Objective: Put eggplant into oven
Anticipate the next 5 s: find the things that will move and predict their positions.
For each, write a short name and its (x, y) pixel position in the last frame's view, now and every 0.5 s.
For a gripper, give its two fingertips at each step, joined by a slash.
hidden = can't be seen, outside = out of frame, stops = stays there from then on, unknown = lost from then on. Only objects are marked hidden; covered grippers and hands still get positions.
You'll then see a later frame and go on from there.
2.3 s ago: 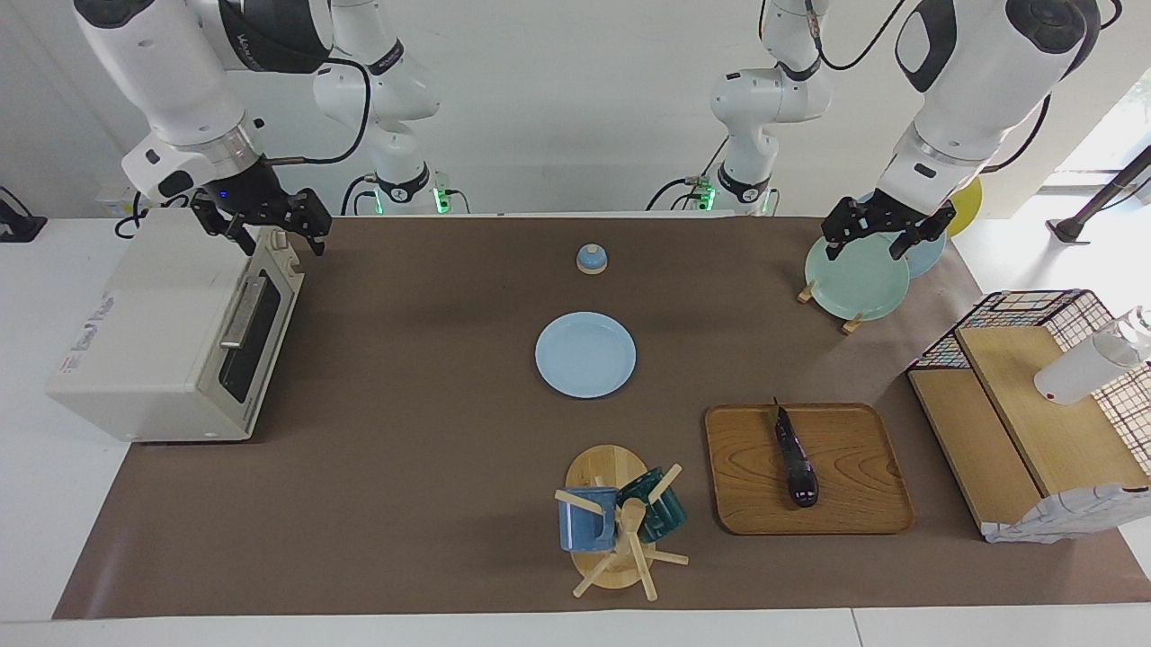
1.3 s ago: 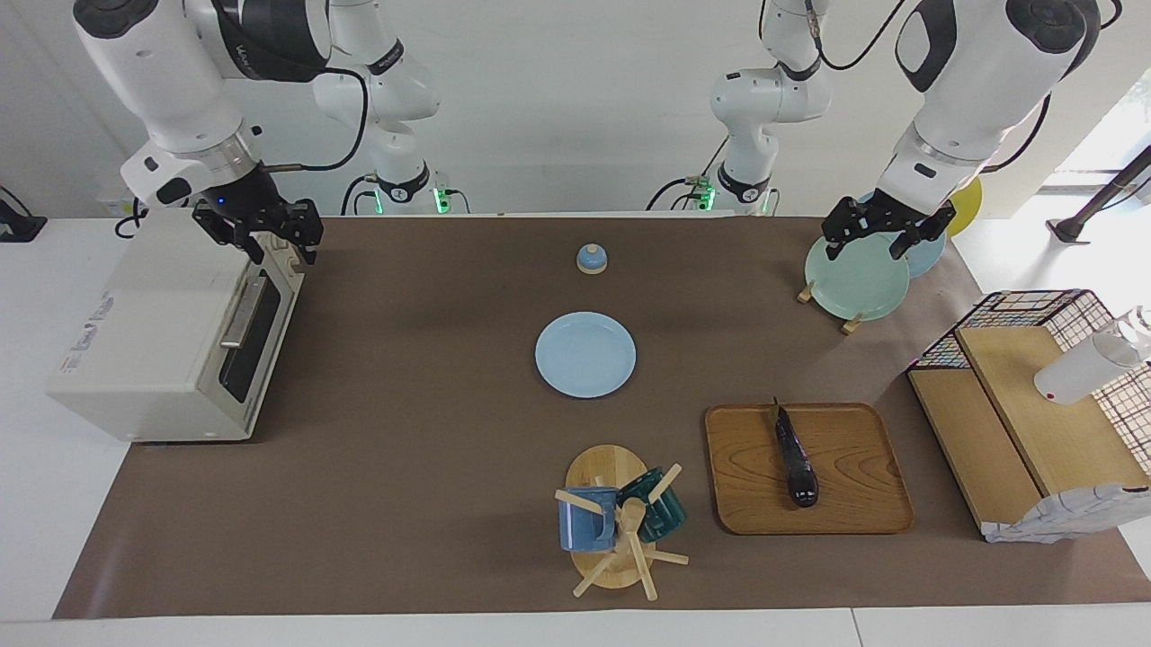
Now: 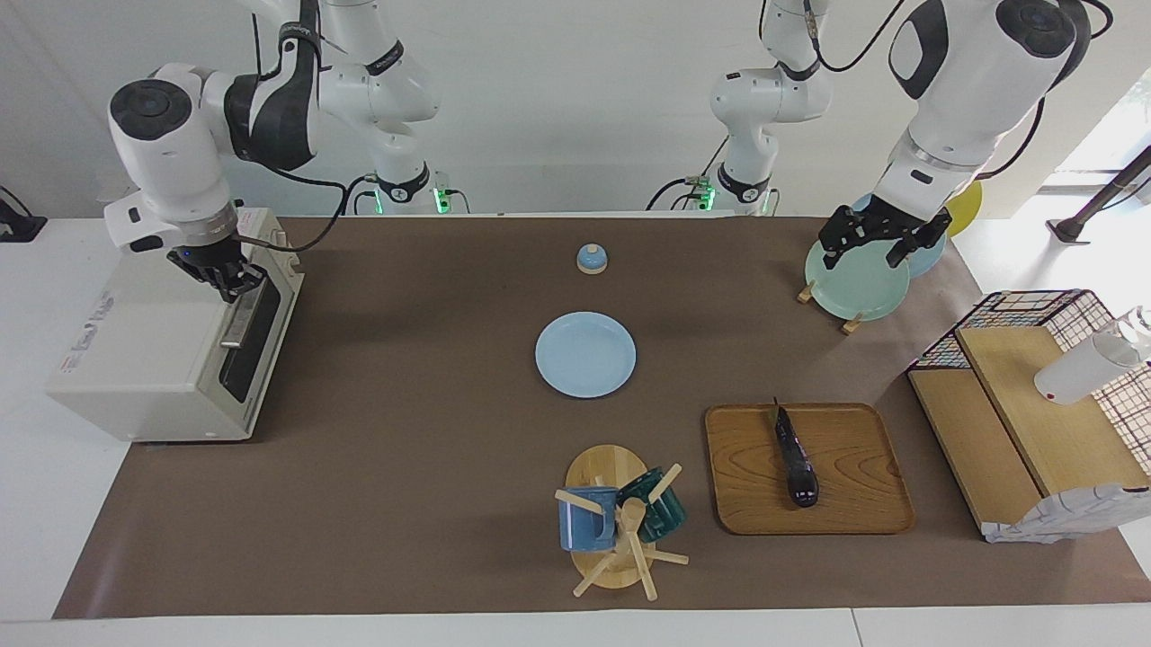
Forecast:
oven door with glass window: (255, 334) (255, 334) (255, 334) (257, 334) (284, 347) (306, 359) stops
robot's left gripper: (833, 264)/(892, 261) (809, 274)/(866, 272) (808, 272)/(865, 270) (803, 272)/(860, 270) (793, 321)/(847, 319) (768, 391)/(820, 390) (765, 431)/(817, 431) (764, 444)/(817, 447) (764, 448)/(815, 454) (775, 453)/(808, 457) (782, 442)/(802, 444)
robot's right gripper: (229, 297)/(230, 297) (235, 307)/(236, 307) (239, 311)/(240, 312) (252, 316)/(253, 317) (314, 341)/(315, 341) (361, 387)/(362, 387) (372, 391)/(373, 391) (424, 385)/(429, 385) (402, 380)/(444, 387) stops

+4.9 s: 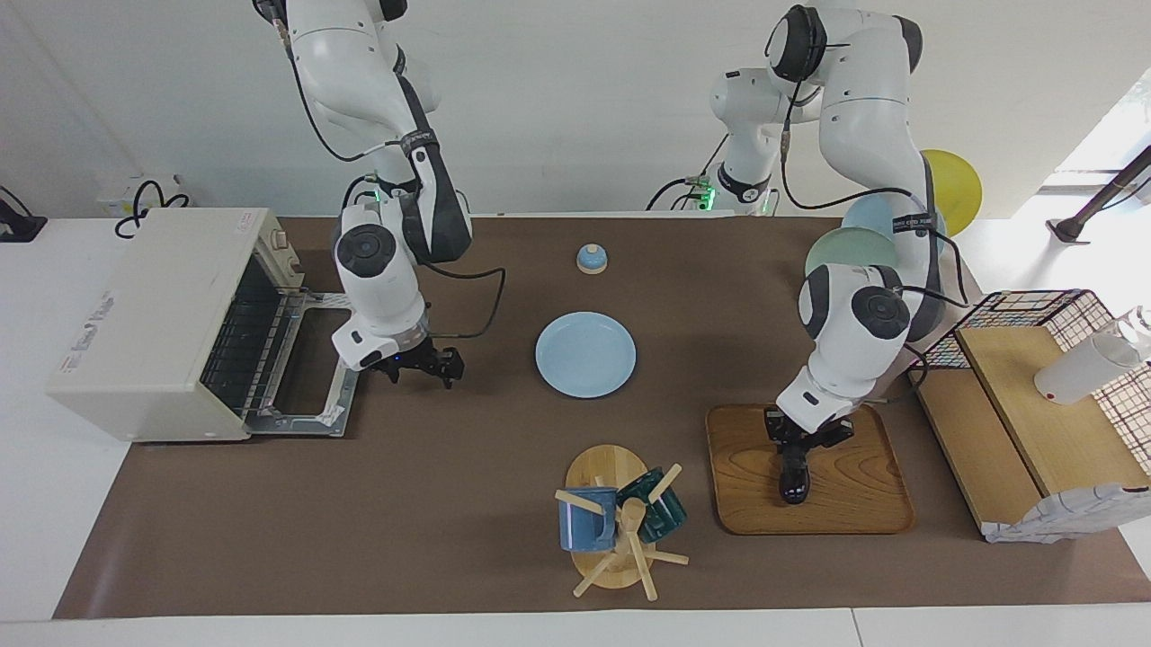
dark purple eggplant: (791, 458) (781, 386) (725, 345) (675, 326) (633, 311) (608, 305) (592, 310) (584, 325) (582, 336) stops
robot's left gripper: (785, 452)/(804, 454) (770, 375)/(790, 376) (713, 331)/(733, 332) (663, 316)/(683, 317) (622, 306)/(641, 306) (596, 304)/(614, 305) (579, 309)/(596, 310) (573, 330)/(590, 331) (573, 333)/(590, 334) (571, 332)/(617, 333) (643, 306)/(695, 307)
robot's right gripper: (397, 380)/(446, 385) (397, 380)/(446, 385) (397, 380)/(447, 385) (399, 380)/(449, 385) (389, 361)/(440, 365) (368, 338)/(422, 341) (352, 334)/(407, 336) (353, 334)/(408, 336) (356, 334)/(411, 335) (362, 334)/(417, 335) (433, 329)/(488, 326)

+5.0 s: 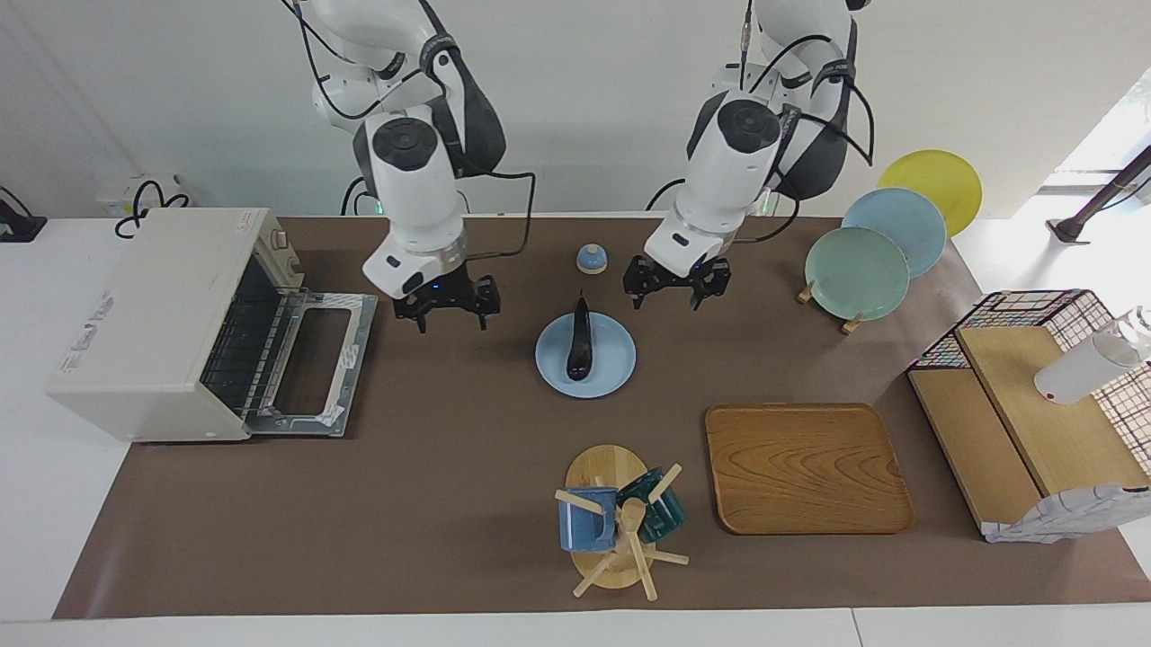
dark purple eggplant: (581, 343) (582, 343) (583, 343) (580, 340) (548, 332) (442, 318) (303, 312) (261, 322) (247, 331) stops
light blue plate: (584, 354) (584, 354) (585, 354) (584, 351) (553, 341) (445, 317) (307, 300) (266, 315) (251, 325) (255, 328) (259, 331)
robot's left gripper: (640, 307)/(693, 308) (760, 267)/(816, 272) (796, 238)/(855, 242) (810, 216)/(871, 218) (814, 226)/(874, 228) stops
robot's right gripper: (429, 329)/(484, 326) (570, 334)/(621, 332) (607, 347)/(652, 342) (625, 340)/(643, 338) (601, 333)/(603, 333) (492, 316)/(493, 316) (361, 294)/(363, 294) (315, 305)/(316, 305) (297, 313)/(299, 313) (291, 319)/(311, 316) (301, 327)/(326, 323)

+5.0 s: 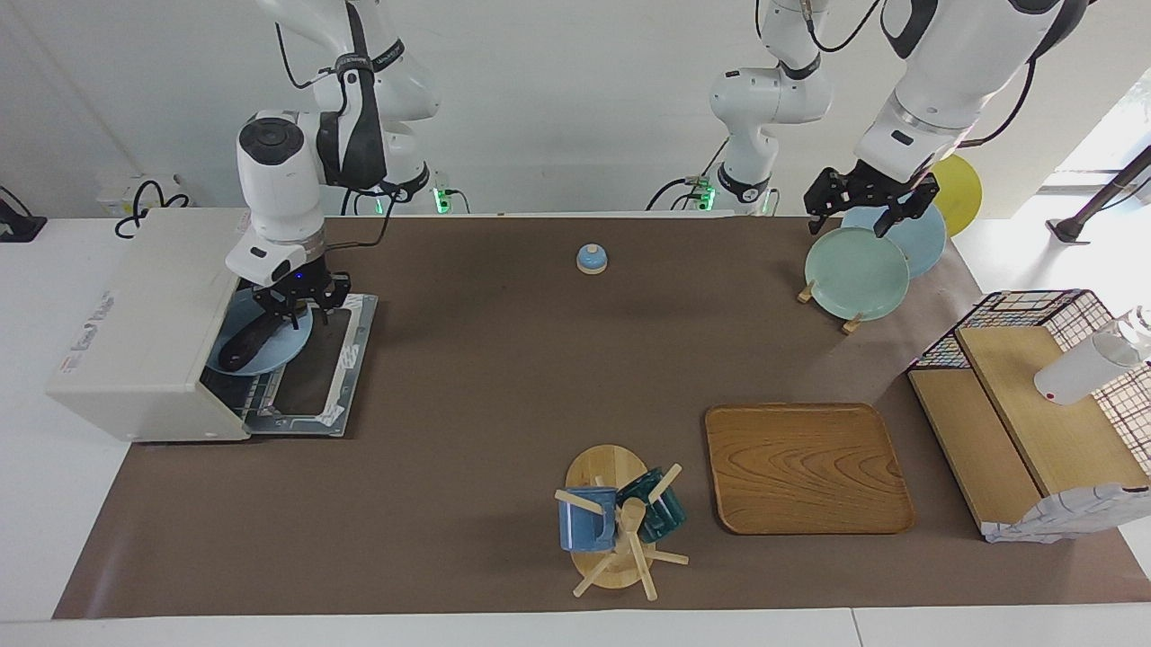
light blue plate: (259, 331) (259, 331) (259, 331) (259, 330) (255, 328) (240, 325) stops
oven door with glass window: (313, 363) (313, 363) (313, 363) (313, 363) (308, 359) (281, 344) (256, 334) stops
robot's right gripper: (299, 326)/(325, 323) (373, 351)/(373, 351) (379, 361)/(380, 361) (368, 362)/(368, 362) (362, 355)/(363, 355) (315, 322)/(316, 322) (246, 296)/(246, 295) (241, 248)/(269, 244) (211, 239)/(281, 232) (215, 244)/(284, 237) (205, 247)/(274, 241)

